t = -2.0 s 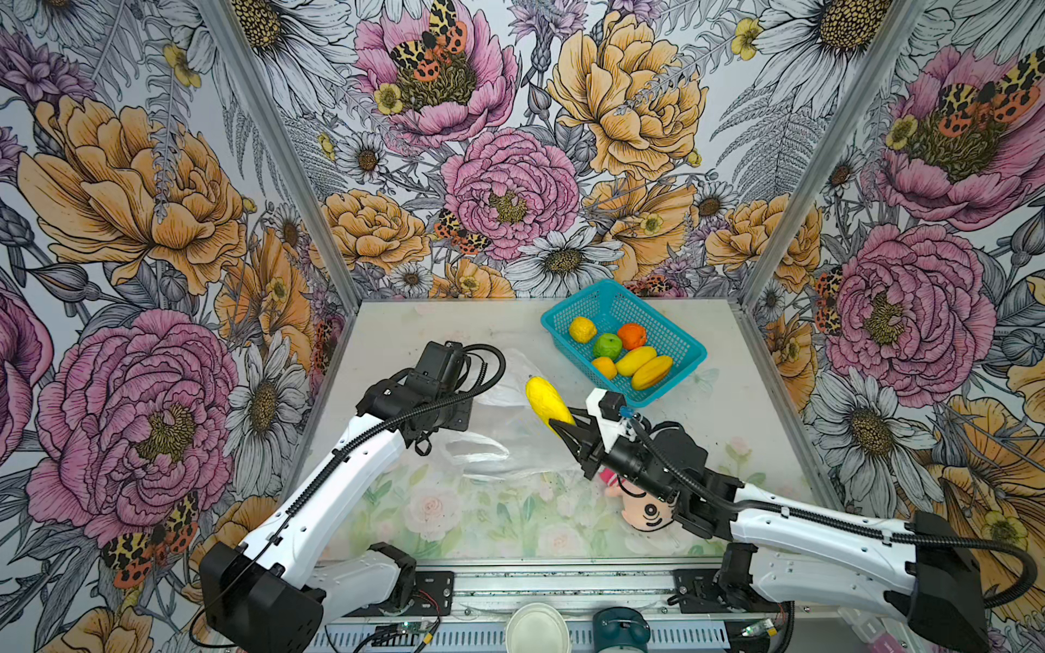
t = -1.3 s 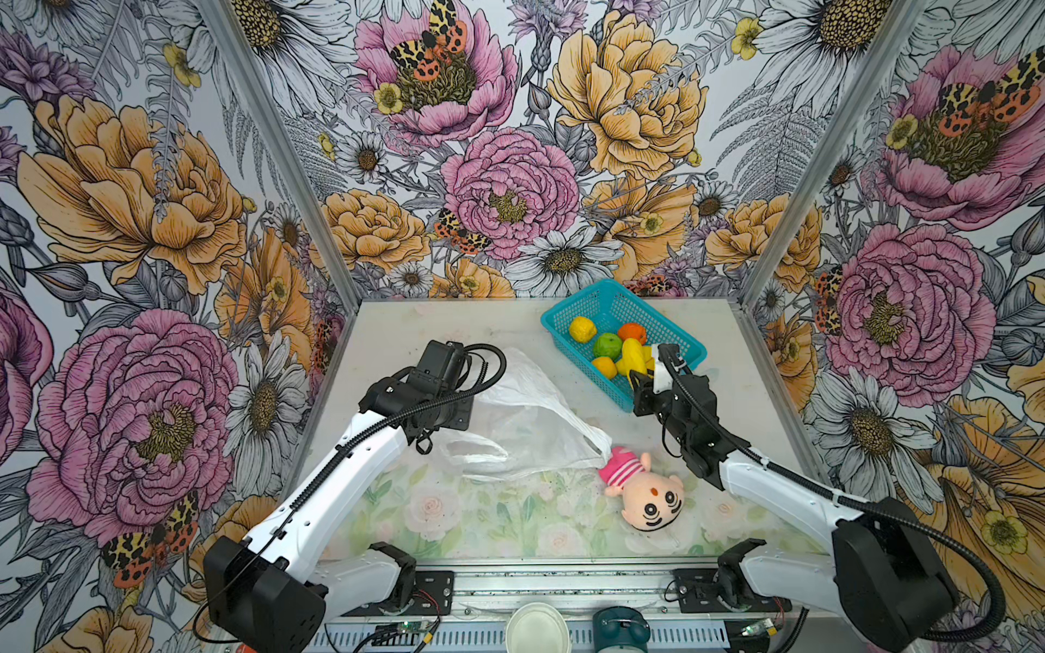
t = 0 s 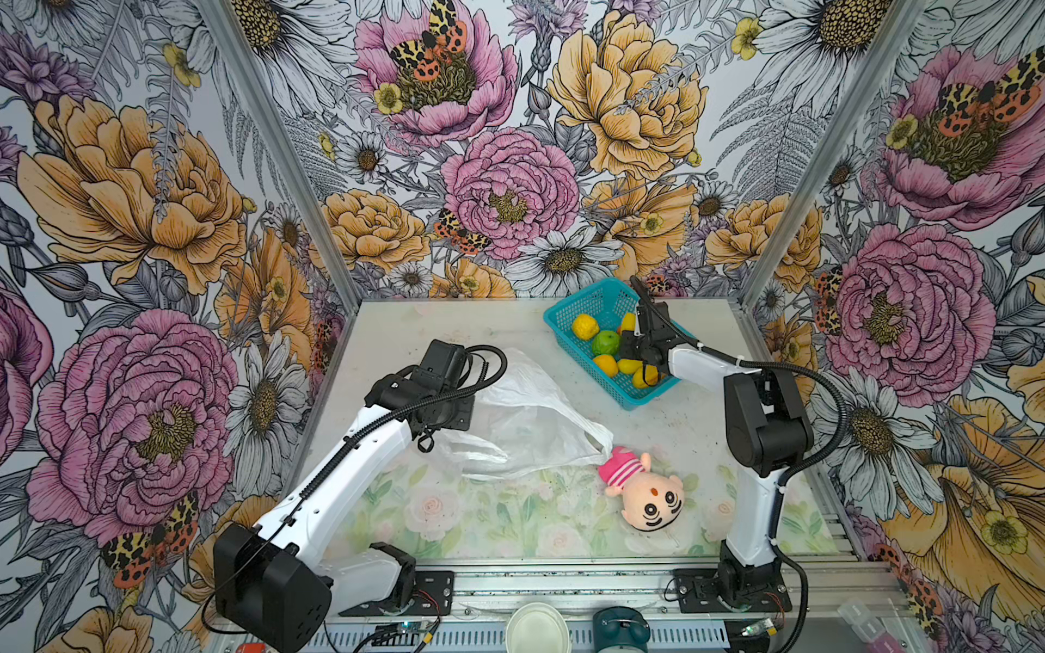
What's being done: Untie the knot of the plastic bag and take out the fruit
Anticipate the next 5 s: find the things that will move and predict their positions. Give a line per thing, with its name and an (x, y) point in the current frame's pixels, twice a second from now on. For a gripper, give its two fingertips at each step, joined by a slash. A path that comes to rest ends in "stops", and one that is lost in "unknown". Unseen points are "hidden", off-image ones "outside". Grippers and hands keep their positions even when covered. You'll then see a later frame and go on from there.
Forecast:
long yellow fruit: (629, 335) (630, 359) (624, 356) stops
robot's left gripper: (456, 411)/(456, 411) (456, 411)/(456, 411) (456, 411)/(457, 411) (454, 409)/(454, 409) (451, 405)/(452, 405) (471, 407)/(471, 407) stops
robot's right gripper: (622, 341)/(638, 343) (625, 352)/(650, 354) (584, 376)/(598, 365) (521, 472)/(523, 459) (471, 476)/(474, 462) (432, 452)/(450, 422) (440, 440)/(463, 411) (448, 421)/(473, 397) (469, 421)/(492, 400) (478, 405)/(499, 388) (468, 407)/(494, 387)

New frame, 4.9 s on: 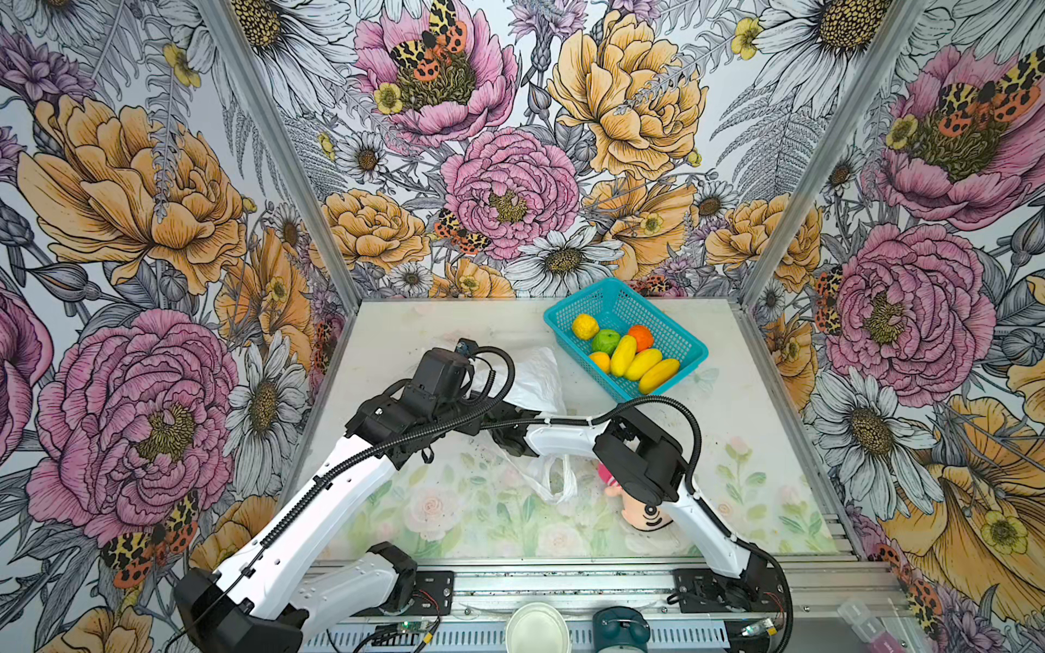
white plastic bag: (518, 416) (511, 407) (508, 402) (498, 392) (487, 387) (480, 389) (458, 389) (451, 388) (452, 383) (446, 374) (444, 372)
pinkish red round fruit: hidden hidden hidden hidden hidden hidden hidden hidden (490, 413) (517, 425) (580, 364)
robot's left gripper: (475, 401)/(475, 401) (465, 401)/(465, 401) (465, 401)/(465, 401) (465, 401)/(465, 401) (469, 403)/(469, 403) (473, 405)/(473, 405) (484, 410)/(485, 410) (481, 411)/(482, 411) (464, 405)/(465, 405) (451, 404)/(451, 404) (452, 407)/(452, 408)
robot's right gripper: (467, 402)/(493, 383) (481, 416)/(500, 399) (480, 408)/(502, 389) (453, 399)/(483, 381) (444, 419)/(469, 399) (422, 411)/(445, 388) (410, 404)/(439, 387) (436, 400)/(453, 392) (472, 419)/(487, 406) (501, 428)/(516, 407) (593, 340)/(614, 335)

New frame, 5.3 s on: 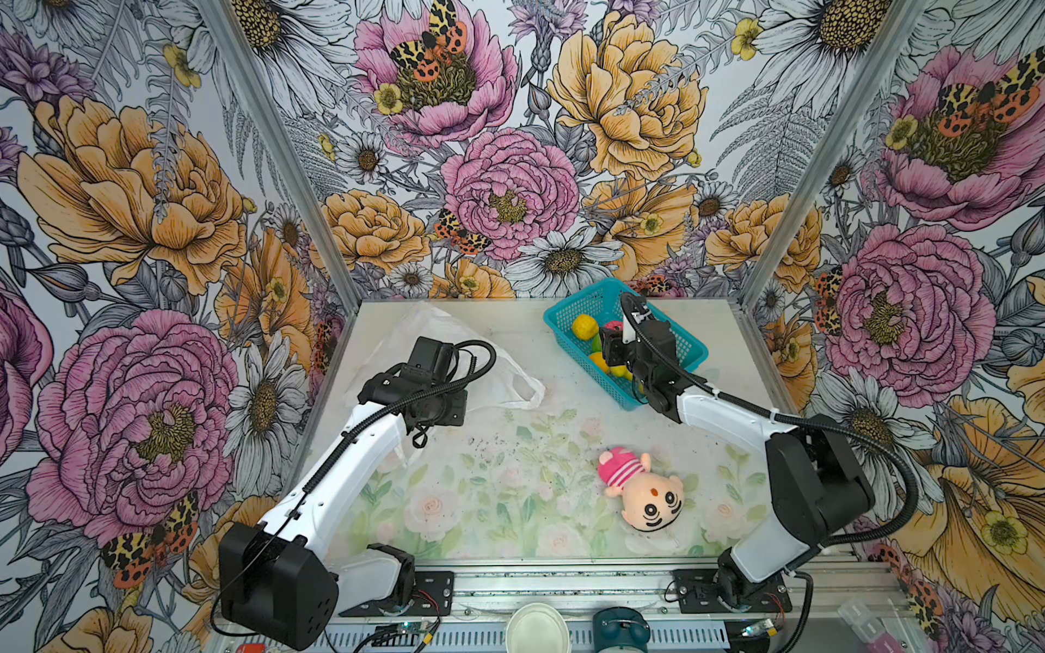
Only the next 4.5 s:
white plastic bag: (442, 371) (447, 364) (451, 358) (447, 348) stops
robot's left gripper: (452, 409)/(452, 409) (452, 410)/(452, 410) (464, 382)/(464, 382) (493, 317)/(508, 316) (473, 317)/(520, 318) (378, 406)/(422, 389) (356, 429)/(398, 408) (366, 390)/(407, 376) (388, 383)/(428, 376) (390, 379)/(430, 373)
robot's right gripper: (601, 330)/(622, 328) (585, 324)/(603, 322) (602, 309)/(631, 311) (649, 303)/(687, 313) (704, 344)/(741, 363) (728, 401)/(769, 422) (711, 401)/(750, 417) (700, 393)/(740, 405) (700, 389)/(741, 400) (679, 369)/(719, 371)

